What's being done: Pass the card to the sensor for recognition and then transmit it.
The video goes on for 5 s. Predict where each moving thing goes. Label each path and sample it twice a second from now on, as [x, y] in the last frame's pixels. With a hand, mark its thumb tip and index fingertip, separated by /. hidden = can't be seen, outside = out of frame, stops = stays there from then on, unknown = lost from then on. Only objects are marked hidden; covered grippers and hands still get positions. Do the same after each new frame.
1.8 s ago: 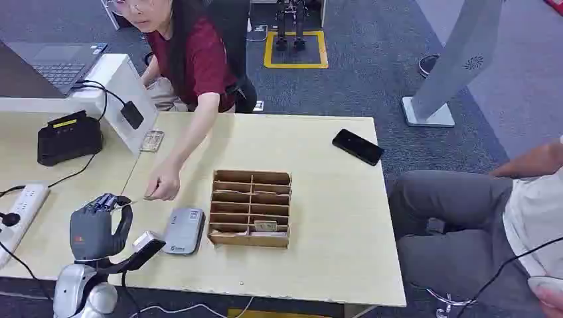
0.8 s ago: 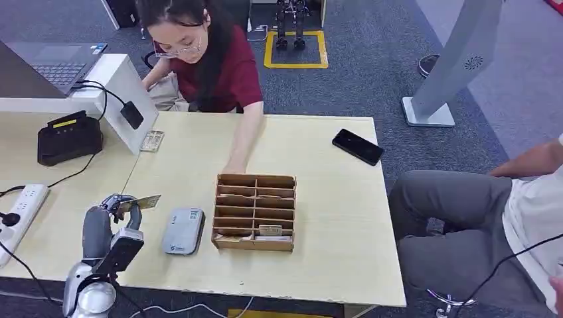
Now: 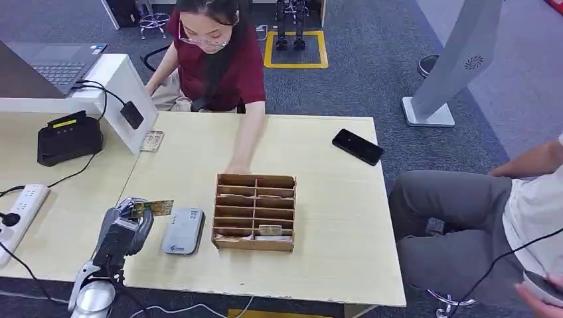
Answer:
yellow patterned card: [152, 209] [161, 219] [165, 224] [171, 231] [174, 219] [178, 207] [161, 174] [135, 126] [143, 112] [148, 109] hidden
white handheld controller: [544, 287] [530, 279] [519, 279] [505, 278] [524, 257] [543, 236] [532, 212] [486, 190] [480, 181] [498, 180] hidden
left robot hand: [147, 209]/[139, 202] [157, 220]/[147, 211] [161, 225]/[152, 216] [165, 231]/[158, 223] [169, 220]/[161, 212] [174, 209]/[164, 201] [157, 177]/[145, 170] [131, 130]/[121, 122] [138, 117]/[135, 104] [160, 135]/[154, 105] [196, 175]/[186, 121]
human hand on the left: [225, 175]/[230, 183] [225, 174]/[231, 180] [223, 173]/[232, 177] [223, 175]/[232, 177] [221, 174]/[230, 178] [219, 174]/[227, 178] [211, 160]/[221, 172] [176, 129]/[186, 145] [143, 112]/[146, 118] [152, 115]/[154, 122] [164, 129]/[165, 137]
human hand on the right: [549, 277]/[515, 286] [531, 271]/[499, 278] [519, 270]/[491, 277] [503, 265]/[479, 277] [518, 247]/[500, 260] [533, 229]/[521, 243] [527, 206]/[511, 216] [495, 184]/[466, 183] [491, 177]/[461, 174] [508, 177]/[478, 173] outside

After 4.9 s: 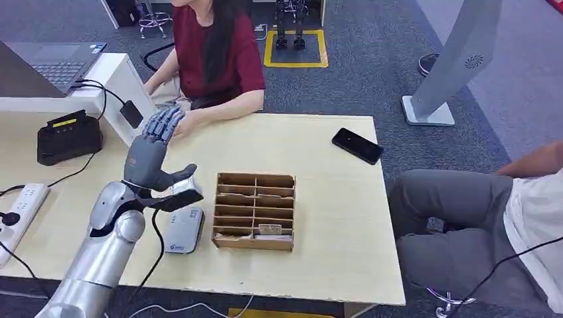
tan card: [234, 236] [234, 236] [234, 236] [234, 236] [234, 236] [234, 236] [234, 236] [234, 237] [231, 242] [211, 203] [193, 169]
left robot hand: [194, 167]/[182, 112] [203, 208]/[201, 157] [213, 249]/[221, 202] [218, 267]/[232, 224] [219, 267]/[234, 224] [222, 262]/[235, 218] [226, 256]/[238, 211] [226, 249]/[234, 228] [226, 246]/[229, 238] [207, 205]/[210, 195] [190, 171]/[191, 161]
human hand on the left: [165, 128]/[166, 137] [160, 130]/[160, 138] [154, 133]/[154, 140] [153, 132]/[151, 142] [156, 133]/[152, 146] [157, 134]/[153, 149] [156, 134]/[153, 148] [156, 134]/[152, 147] [156, 134]/[152, 147] [156, 133]/[153, 147] [161, 128]/[158, 140]
human hand on the right: outside outside [550, 216]/[557, 236] [551, 218]/[543, 227] [548, 220]/[528, 219] [543, 221]/[521, 218] [543, 221]/[521, 220] [545, 223]/[523, 223] outside outside outside

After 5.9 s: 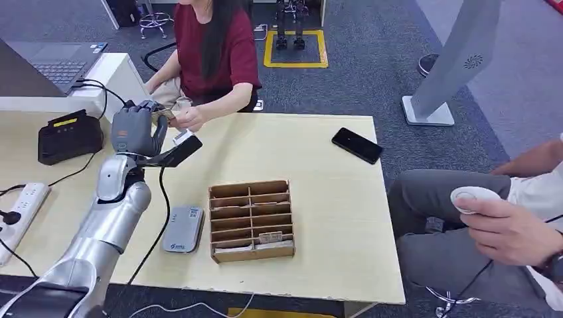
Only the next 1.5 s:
tan card: [164, 116] [167, 127] [154, 134] [148, 136]
white handheld controller: [476, 203] [481, 223] hidden hidden
left robot hand: [163, 119]/[161, 108] [168, 131]/[159, 104] [166, 147]/[144, 97] [92, 182]/[55, 133]
human hand on the left: [172, 117]/[170, 124] [179, 123]/[174, 130] [156, 127]/[157, 135] [155, 133]/[150, 147]
human hand on the right: [487, 200]/[457, 203] [494, 221]/[460, 220] outside outside

